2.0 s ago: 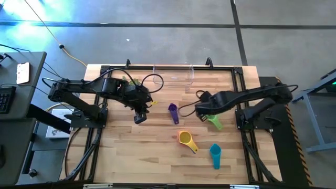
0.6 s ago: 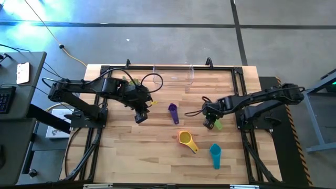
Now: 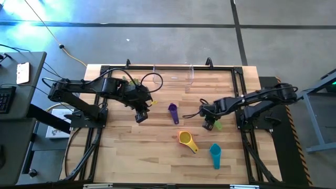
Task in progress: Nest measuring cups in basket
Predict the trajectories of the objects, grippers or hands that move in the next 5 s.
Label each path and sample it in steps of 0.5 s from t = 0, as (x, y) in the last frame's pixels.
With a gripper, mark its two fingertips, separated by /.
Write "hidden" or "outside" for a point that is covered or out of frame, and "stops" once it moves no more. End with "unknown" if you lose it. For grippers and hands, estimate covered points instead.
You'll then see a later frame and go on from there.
green measuring cup: (214, 120) (212, 120) (206, 120) (196, 128) (188, 139) (187, 141) (187, 142) (187, 142) (187, 141) hidden hidden
robot's right gripper: (207, 120)/(209, 117) (205, 118)/(205, 118) (199, 115)/(199, 115) (186, 125)/(186, 125) (181, 138)/(181, 138) (182, 140)/(182, 140) (182, 141)/(183, 140) (182, 143)/(184, 141) (183, 153)/(184, 151) (189, 149)/(190, 148) (188, 145)/(190, 143)

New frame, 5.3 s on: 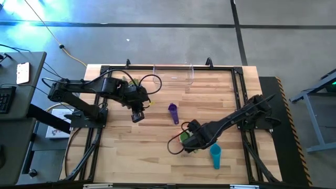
teal measuring cup: (215, 154) (215, 154) (215, 154) (215, 154) (215, 154) (215, 155) (205, 144) (195, 133) (187, 126) (188, 136) (188, 140)
robot's right gripper: (197, 137)/(199, 135) (210, 131)/(212, 130) (218, 140)/(220, 138) (218, 148)/(221, 146) (217, 148)/(220, 146) (219, 148)/(219, 148) (213, 139)/(213, 139) (199, 124)/(199, 124) (186, 118)/(186, 118) (187, 128)/(187, 128) (188, 131)/(188, 131)

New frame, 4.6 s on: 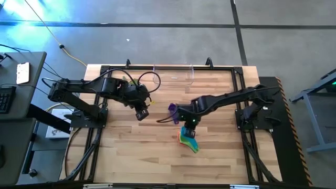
robot's left gripper: (145, 104)/(147, 107) (145, 104)/(147, 107) (145, 104)/(147, 107) (145, 104)/(147, 107) (145, 104)/(147, 107) (145, 104)/(147, 107) (144, 94)/(147, 97) (142, 85)/(144, 88) (140, 80)/(142, 83) stops
robot's right gripper: (187, 129)/(187, 129) (188, 131)/(188, 131) (187, 132)/(187, 130) (187, 132)/(188, 130) (187, 132)/(188, 129) (188, 124)/(190, 121) (178, 106)/(180, 104) (175, 104)/(178, 102) (175, 104)/(178, 103) (175, 108)/(178, 106) (175, 106)/(175, 106)

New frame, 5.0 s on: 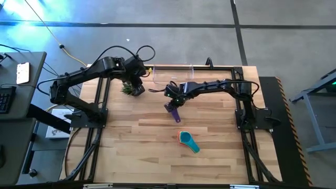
purple measuring cup: (173, 111) (178, 104) (190, 114) (197, 124) (190, 134) (190, 140) stops
robot's left gripper: (140, 80)/(141, 83) (138, 80)/(140, 84) (138, 81)/(140, 84) (138, 82)/(141, 85) (140, 89)/(143, 91) (142, 96)/(145, 98) (142, 100)/(145, 103) stops
robot's right gripper: (175, 105)/(175, 105) (178, 97)/(178, 97) (195, 97)/(195, 97) (197, 117)/(197, 117) (188, 127)/(188, 127) (187, 131)/(187, 131) (188, 135)/(188, 135) (187, 134)/(188, 134) (187, 132)/(188, 131) (189, 129)/(190, 127) (201, 137)/(203, 136)

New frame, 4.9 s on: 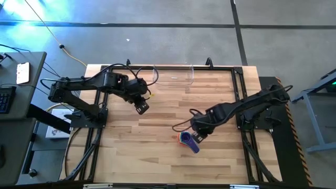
robot's right gripper: (201, 136)/(202, 134) (199, 143)/(204, 140) (191, 146)/(198, 142) (190, 147)/(196, 142) (190, 146)/(196, 141) (191, 147)/(196, 142) (190, 149)/(195, 144) (188, 149)/(194, 145) (186, 145)/(192, 142) (189, 142)/(194, 139) (198, 148)/(205, 145)

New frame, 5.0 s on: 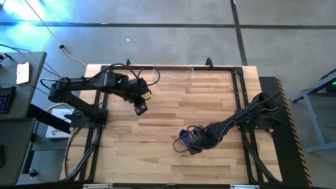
green measuring cup: (185, 139) (185, 139) (184, 135) (179, 126) (177, 122) stops
teal measuring cup: (186, 139) (186, 139) (184, 135) (180, 126) (178, 122) stops
purple measuring cup: (187, 140) (187, 140) (185, 136) (181, 126) (179, 122) stops
yellow measuring cup: (185, 139) (185, 139) (183, 135) (179, 126) (177, 122) stops
orange measuring cup: (184, 139) (184, 139) (183, 135) (178, 126) (176, 122) stops
robot's right gripper: (198, 148)/(205, 145) (194, 158)/(201, 155) (191, 151)/(198, 149) (188, 140)/(194, 138) (186, 134)/(192, 132) (199, 141)/(205, 138) (204, 125)/(210, 121) (192, 117)/(198, 114) (183, 120)/(189, 115) (175, 118)/(180, 113) (178, 119)/(184, 114)

